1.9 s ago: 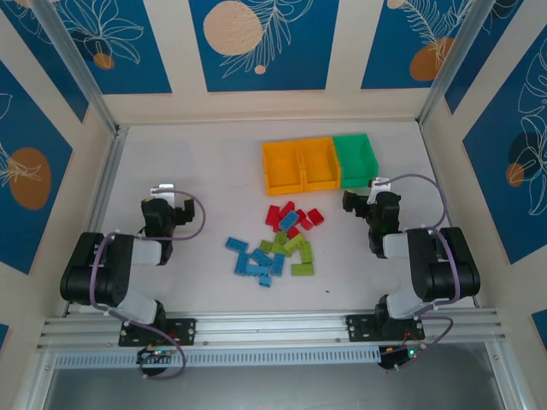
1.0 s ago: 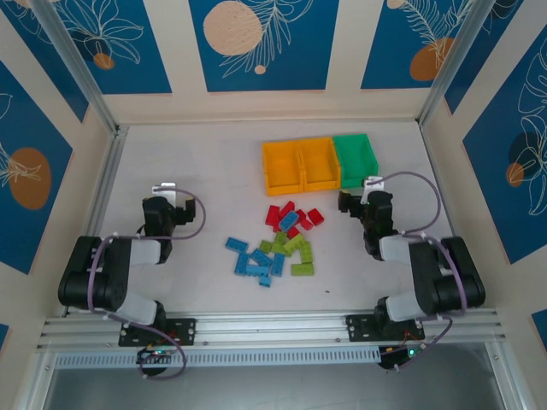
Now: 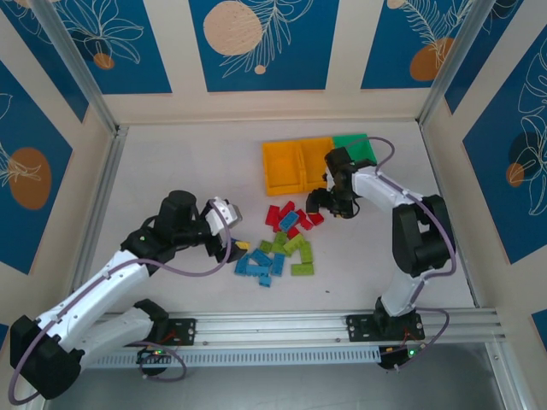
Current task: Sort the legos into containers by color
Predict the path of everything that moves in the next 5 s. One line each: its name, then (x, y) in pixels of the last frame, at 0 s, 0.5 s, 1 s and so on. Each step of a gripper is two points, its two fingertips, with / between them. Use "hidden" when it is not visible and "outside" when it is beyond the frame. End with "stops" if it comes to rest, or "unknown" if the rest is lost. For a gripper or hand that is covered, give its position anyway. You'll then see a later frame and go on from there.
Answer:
long red lego brick: (315, 217) hidden hidden hidden (362, 174) (362, 175) (362, 175) (362, 175) (362, 175) (362, 175) hidden
long blue lego brick: (289, 221) (289, 221) (289, 221) (289, 221) (289, 221) (289, 221) hidden hidden hidden (278, 166) (277, 165)
robot's left gripper: (235, 213)/(249, 244) (234, 212)/(249, 240) (231, 204)/(251, 228) (229, 196)/(256, 203) (236, 197)/(263, 204) (280, 208)/(302, 217) (283, 220)/(294, 225) (286, 213)/(293, 217) (276, 151)/(283, 152) (272, 148)/(286, 150) (248, 178)/(263, 186)
robot's right gripper: (313, 212)/(335, 215) (312, 219)/(325, 220) (337, 179)/(345, 181) (349, 153)/(358, 157) (347, 155)/(360, 162) (336, 205)/(354, 214) (339, 208)/(358, 217) (340, 207)/(358, 216) (340, 206)/(359, 216) (334, 208)/(355, 217) (305, 222)/(326, 228)

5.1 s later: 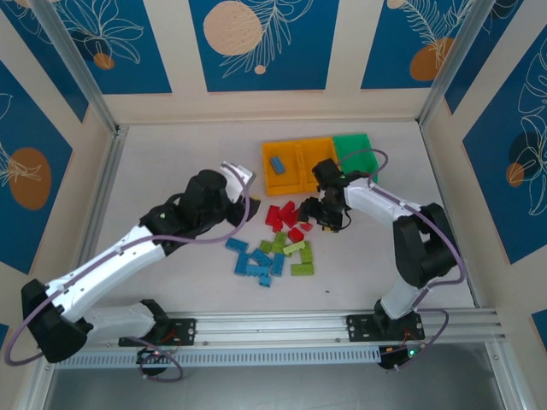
small red lego brick: (306, 225) (317, 219) hidden hidden hidden (350, 163) (350, 163) (350, 163) (350, 163) (350, 163) hidden
robot's left gripper: (242, 189)/(256, 198) (238, 195)/(254, 208) (257, 202)/(271, 224) (251, 197)/(268, 216) (252, 207)/(272, 213) (265, 212)/(280, 213) (263, 213)/(277, 214) (264, 214)/(276, 215) (269, 201)/(274, 202) (291, 152)/(297, 152) (346, 133)/(352, 134)
robot's right gripper: (303, 222)/(323, 228) (303, 225)/(315, 229) (330, 199)/(338, 203) (351, 147)/(362, 155) (347, 155)/(362, 166) (323, 195)/(339, 203) (324, 196)/(340, 203) (324, 196)/(340, 204) (325, 196)/(342, 204) (329, 194)/(346, 202) (359, 192)/(374, 207)

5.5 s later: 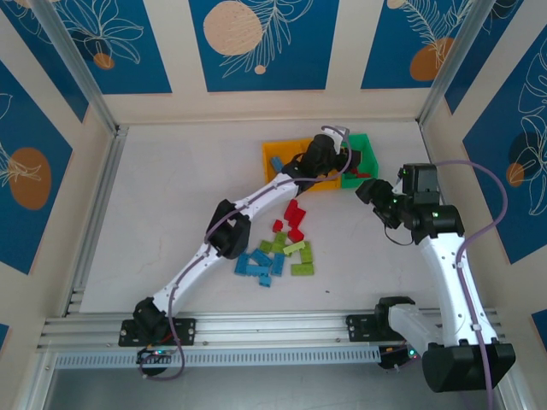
long lime green lego brick: (294, 249) (294, 249) (294, 249) (301, 232) (311, 205) (322, 178) (317, 162) stops
long lime green lego brick: (306, 252) (306, 252) (306, 252) (306, 252) (306, 252) (306, 252) (306, 252) (306, 252) (308, 252) (311, 251) (315, 224)
robot's left gripper: (347, 150)/(359, 153) (305, 137)/(318, 143) (230, 188)/(246, 203) (221, 193)/(245, 215) (223, 196)/(248, 220) (226, 196)/(251, 221) (223, 201)/(250, 222) (221, 200)/(249, 220) (232, 205)/(257, 227) (232, 209)/(256, 231) (235, 210)/(258, 233)
robot's right gripper: (361, 192)/(376, 206) (342, 203)/(359, 214) (292, 233)/(312, 242) (293, 243)/(310, 252) (299, 242)/(306, 246) (322, 173)/(329, 175) (317, 152)/(332, 156) (305, 202)/(322, 203) (300, 249)/(319, 249) (304, 249)/(314, 250) (316, 210)/(325, 211)

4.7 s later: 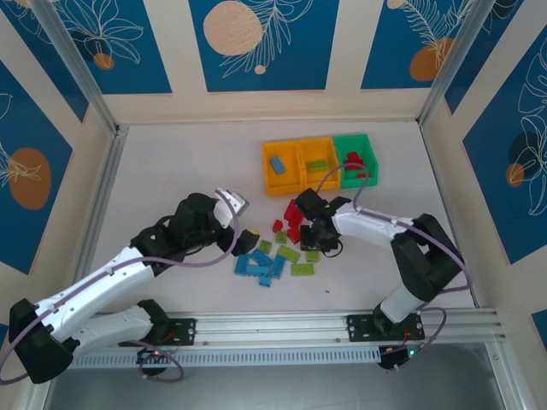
long red lego brick: (297, 218) (297, 218) (297, 218) (297, 218) (297, 218) (297, 218) (299, 216) (303, 210) (305, 207) hidden hidden
long lime green lego brick: (312, 251) (316, 207) (319, 172) (319, 175) (319, 175) hidden hidden hidden hidden hidden (319, 175)
robot's left gripper: (232, 210)/(256, 232) (236, 210)/(259, 233) (232, 212)/(255, 235) (250, 213)/(273, 221) (269, 212)/(289, 216) (258, 212)/(278, 218) (253, 213)/(274, 223) (254, 212)/(275, 223) (254, 213)/(276, 225) (255, 213)/(277, 226) (246, 206)/(269, 215)
robot's right gripper: (308, 247)/(317, 247) (320, 175)/(329, 176) (313, 154)/(328, 155) (324, 179)/(340, 183) (320, 213)/(337, 220) (291, 224)/(308, 228) (293, 220)/(309, 223) (295, 212)/(312, 216) (298, 206)/(315, 210) (316, 215)/(324, 217) (355, 150)/(363, 154)

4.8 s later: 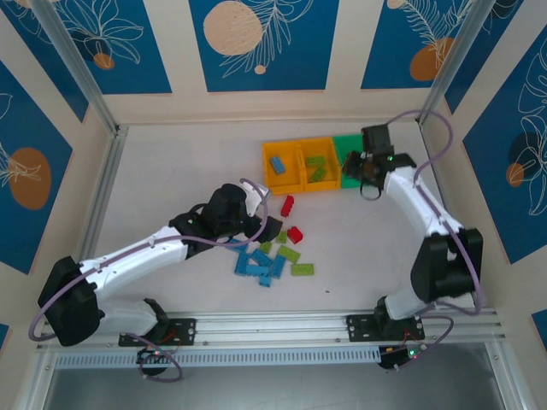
long red lego brick: (287, 206) (287, 206) (287, 206) (287, 206) (287, 206) (287, 206) (287, 206) (288, 206) (288, 207) hidden (348, 157)
long blue lego brick: (237, 245) (237, 245) (237, 245) (241, 235) hidden (290, 166) (285, 163) (285, 163) hidden (285, 163) (285, 163)
robot's left gripper: (258, 208)/(279, 223) (213, 231)/(235, 220) (219, 257)/(239, 237) (234, 247)/(240, 240) (273, 168)/(281, 166) (276, 150)/(291, 149) (256, 148)/(272, 150) (224, 199)/(243, 215) (232, 209)/(248, 237) (254, 204)/(271, 231) (247, 201)/(273, 212)
robot's right gripper: (348, 169)/(357, 172) (347, 150)/(363, 157) (327, 153)/(349, 161) (318, 176)/(341, 184) (308, 181)/(330, 188) (312, 188)/(334, 195) (297, 199)/(320, 207) (278, 209)/(296, 213) (294, 217)/(300, 218) (351, 164)/(357, 166) (348, 149)/(362, 155)

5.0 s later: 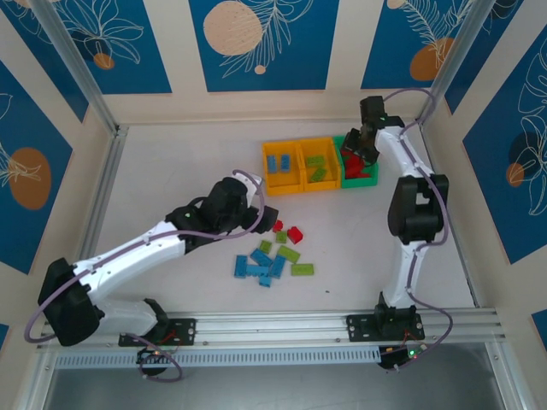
square red lego brick: (295, 235) (295, 235) (295, 235) (295, 235) (295, 235) (295, 235) (295, 235) hidden hidden (302, 219) hidden
square lime green lego brick: (266, 247) (266, 247) (266, 247) hidden hidden hidden (312, 172) stops
robot's left gripper: (247, 201)/(273, 212) (251, 225)/(275, 231) (254, 240)/(272, 245) (260, 248)/(268, 250) (311, 171)/(319, 174) (312, 157)/(326, 161) (293, 152)/(305, 157) (236, 203)/(249, 216) (235, 203)/(250, 220) (236, 218)/(250, 244) (238, 217)/(251, 244)
robot's right gripper: (348, 149)/(362, 155) (331, 185)/(348, 191) (330, 193)/(347, 199) (330, 193)/(347, 199) (336, 185)/(353, 193) (343, 190)/(360, 198) (318, 212)/(336, 219) (280, 241)/(291, 243) (275, 237)/(292, 239) (275, 234)/(287, 234) (282, 236)/(289, 236)

